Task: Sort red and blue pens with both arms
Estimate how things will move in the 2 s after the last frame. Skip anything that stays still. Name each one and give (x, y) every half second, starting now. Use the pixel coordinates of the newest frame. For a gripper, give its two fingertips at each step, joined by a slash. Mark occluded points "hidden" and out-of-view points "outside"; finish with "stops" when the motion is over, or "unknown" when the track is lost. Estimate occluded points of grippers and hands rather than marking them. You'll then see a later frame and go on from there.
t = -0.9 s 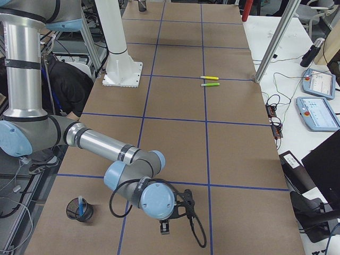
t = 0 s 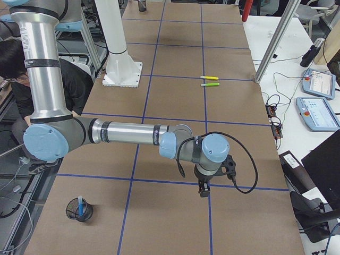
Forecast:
robot's right gripper: (197, 172)/(200, 193) (202, 156)/(204, 174) (203, 155)/(204, 172) (202, 157)/(202, 175) (199, 159)/(199, 177)

